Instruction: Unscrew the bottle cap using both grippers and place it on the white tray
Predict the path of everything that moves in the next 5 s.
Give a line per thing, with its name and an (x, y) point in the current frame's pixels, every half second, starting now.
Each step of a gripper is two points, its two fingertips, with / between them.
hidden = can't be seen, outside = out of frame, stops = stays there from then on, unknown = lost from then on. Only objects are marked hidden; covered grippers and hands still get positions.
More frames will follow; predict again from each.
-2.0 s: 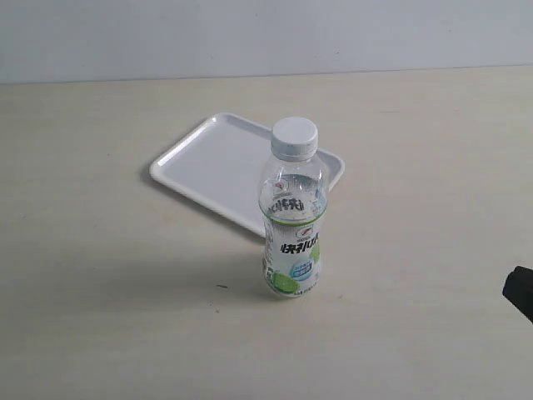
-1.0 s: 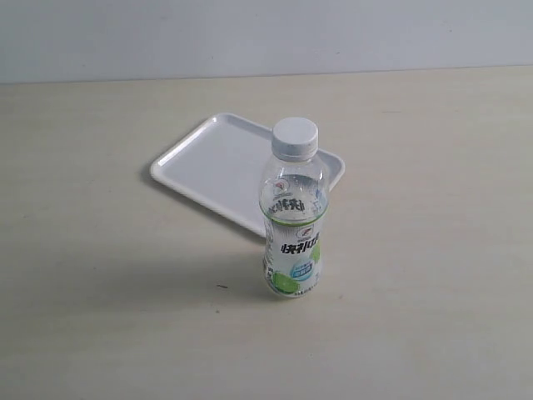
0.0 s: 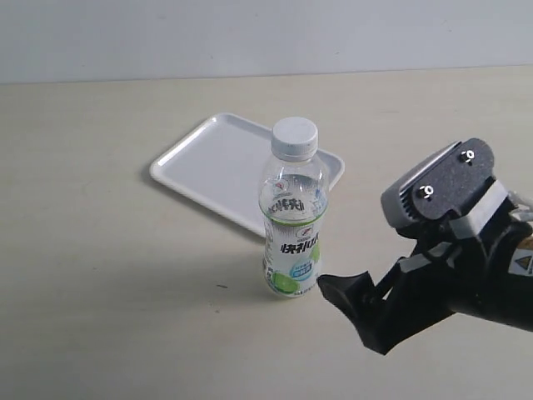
clear plastic bottle with lime label: (293, 217) (293, 217) (293, 217) (293, 217) (293, 217) (293, 217) (292, 217) (288, 217) (287, 217) (280, 231) (277, 238)
white bottle cap: (295, 136) (295, 136) (295, 136) (295, 136) (295, 136) (295, 136) (293, 137) (288, 138) (286, 138) (261, 159) (250, 167)
robot's right gripper: (320, 286)/(394, 225) (289, 285)/(364, 227) (271, 255)/(348, 206) (245, 245)/(320, 199) (245, 245)/(318, 194) (248, 257)/(320, 205) (245, 246)/(319, 198) (258, 230)/(306, 203) (258, 229)/(305, 201) (256, 249)/(299, 207) (263, 263)/(301, 213)

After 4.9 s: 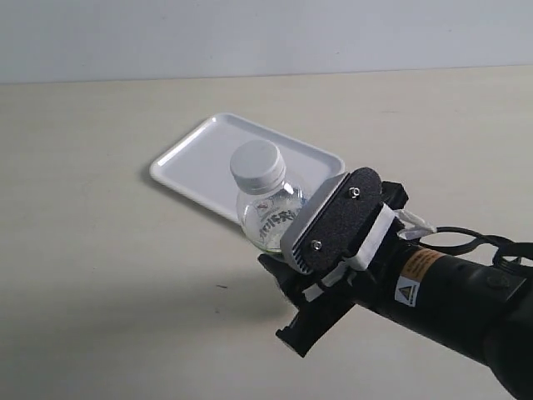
clear plastic bottle with lime label: (280, 235) (266, 248) (305, 212) (302, 219) (304, 223) stops
white bottle cap: (257, 164) (222, 178) (286, 135) (287, 143) (290, 146) stops
robot's left gripper: outside outside outside/(182, 1) outside (12, 25)/(54, 82) (231, 40)/(269, 82) (275, 68)/(327, 112) (259, 100)/(311, 145) (260, 110)/(310, 155) (275, 135)/(307, 163) (276, 135)/(308, 163)
robot's right gripper: (263, 258)/(303, 209) (255, 276)/(287, 223) (287, 232)/(325, 190) (285, 239)/(324, 197) (288, 248)/(327, 206) stops

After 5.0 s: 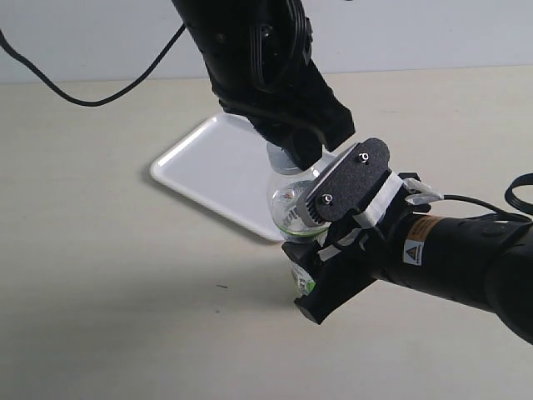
clear plastic bottle with lime label: (305, 225) (305, 225) (306, 225) (309, 227) (319, 221) (307, 230) (305, 223) (294, 218) (282, 212) stops
white bottle cap: (291, 148) (291, 148) (293, 149) (303, 154) (325, 145) (305, 155) (302, 147) (284, 141) (265, 136) stops
robot's left gripper: (276, 135)/(308, 163) (272, 139)/(312, 160) (267, 151)/(319, 149) (278, 168)/(329, 144) (297, 156)/(322, 149) (258, 155)/(350, 158) (221, 98)/(304, 120) (212, 79)/(293, 107) (210, 77)/(290, 106) (229, 110)/(306, 137) (232, 114)/(309, 140)
robot's right gripper: (289, 251)/(328, 209) (289, 252)/(328, 210) (290, 252)/(328, 210) (290, 252)/(328, 210) (295, 251)/(335, 213) (292, 255)/(329, 213) (287, 246)/(325, 206) (270, 240)/(307, 201) stops

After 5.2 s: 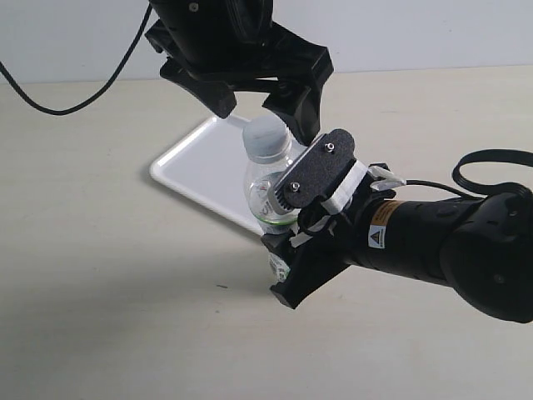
clear plastic bottle with lime label: (282, 212) (282, 212) (282, 213) (282, 213) (282, 213) (281, 213) (290, 211) (289, 211) (284, 216) (274, 213) (271, 216)
white bottle cap: (266, 137) (266, 137) (266, 137) (267, 138) (267, 138) (266, 138) (281, 134) (282, 134) (273, 140) (248, 138) (229, 145)
robot's left gripper: (233, 114)/(310, 141) (239, 143)/(296, 162) (239, 136)/(298, 154) (242, 136)/(298, 153) (248, 140)/(291, 148) (239, 149)/(289, 133) (259, 165)/(304, 139) (250, 161)/(316, 130) (187, 103)/(274, 98) (178, 59)/(261, 78) (173, 58)/(255, 81)
robot's right gripper: (269, 243)/(305, 203) (269, 243)/(305, 203) (269, 243)/(305, 203) (269, 243)/(306, 203) (270, 244)/(306, 204) (269, 244)/(306, 204) (271, 244)/(308, 206) (272, 243)/(310, 206) (270, 247)/(306, 207) (267, 247)/(300, 205) (276, 255)/(302, 207)

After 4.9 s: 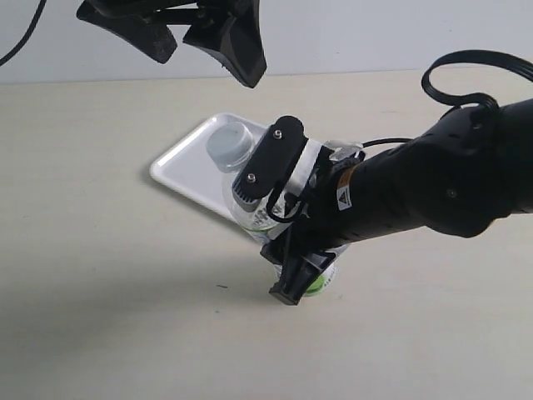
clear plastic bottle with lime label: (272, 216) (267, 214) (258, 209) (261, 210) (272, 213) (284, 217) stops
white bottle cap: (230, 145) (223, 144) (204, 138) (207, 136) (225, 137) (243, 138) (249, 137) (246, 137) (243, 139) (241, 140) (237, 141)
robot's left gripper: (172, 57)/(255, 79) (174, 58)/(254, 83) (168, 74)/(247, 102) (169, 95)/(240, 131) (195, 95)/(261, 125) (220, 137)/(281, 160) (233, 130)/(274, 145) (241, 130)/(273, 141) (238, 139)/(276, 139) (223, 146)/(266, 133) (218, 156)/(260, 132)
robot's right gripper: (274, 253)/(301, 206) (266, 248)/(294, 202) (253, 237)/(282, 194) (268, 245)/(300, 201) (279, 246)/(313, 204) stops

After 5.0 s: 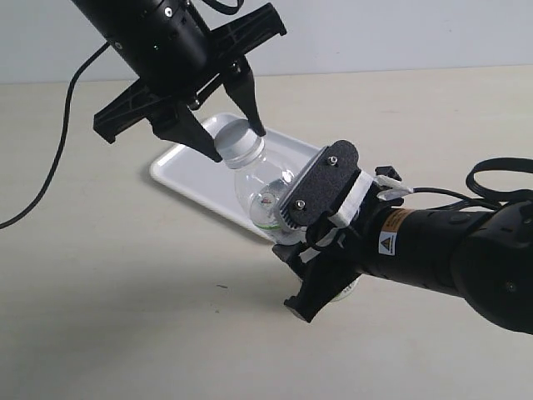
clear plastic bottle with lime label: (286, 219) (286, 217) (288, 214) (300, 210) (313, 205) (322, 201) (322, 199) (322, 197) stops
white bottle cap: (237, 141) (237, 139) (244, 98) (241, 105) (237, 112) (236, 120) (241, 134) (246, 147) (265, 162) (277, 179) (277, 177)
robot's left gripper: (218, 156)/(260, 132) (219, 155)/(262, 130) (229, 111)/(271, 85) (194, 44)/(235, 28) (216, 39)/(249, 45) (231, 105)/(257, 118) (234, 116)/(259, 128) (241, 138)/(264, 151) (259, 149)/(281, 166) (268, 166)/(289, 184) (271, 166)/(292, 184)
robot's right gripper: (281, 248)/(315, 205) (280, 247)/(315, 205) (278, 242)/(315, 202) (303, 228)/(346, 194) (302, 225)/(345, 191) (301, 230)/(343, 196) (300, 228)/(343, 194) (301, 225)/(345, 193) stops

